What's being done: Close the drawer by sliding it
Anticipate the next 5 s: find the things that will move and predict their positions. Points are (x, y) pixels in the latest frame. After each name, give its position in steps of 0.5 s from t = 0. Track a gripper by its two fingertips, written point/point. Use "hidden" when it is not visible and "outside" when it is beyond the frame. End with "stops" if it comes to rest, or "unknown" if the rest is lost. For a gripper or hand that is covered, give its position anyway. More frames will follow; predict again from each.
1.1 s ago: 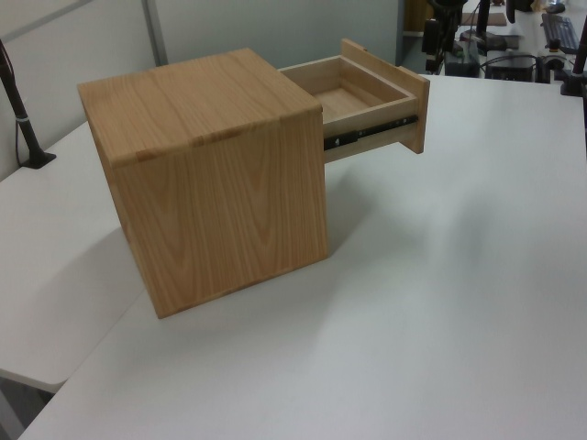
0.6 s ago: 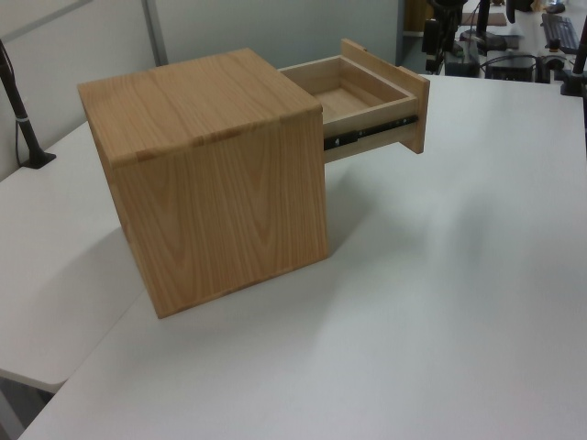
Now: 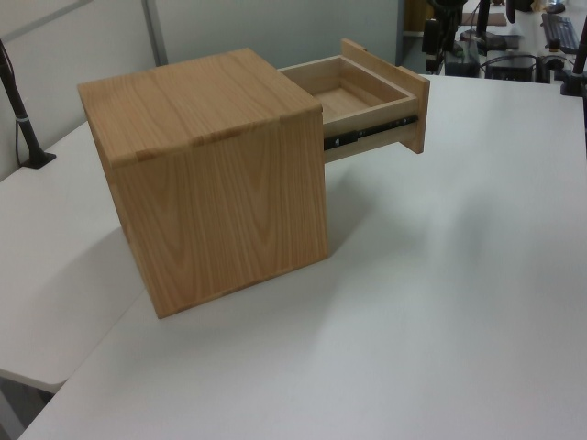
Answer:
wooden drawer: (351, 106) (351, 106) (351, 106) (351, 106) (351, 106) (344, 109) (325, 114) (294, 123) (269, 130) hidden hidden
gripper: (446, 52)/(431, 70) (445, 50)/(437, 69) (439, 54)/(435, 68) (416, 67)/(415, 68) (405, 79)/(405, 79) (389, 81)/(388, 81) (369, 87)/(368, 87) (339, 94)/(339, 94) (310, 106)/(309, 106) (297, 109)/(297, 109) (318, 104)/(316, 103)

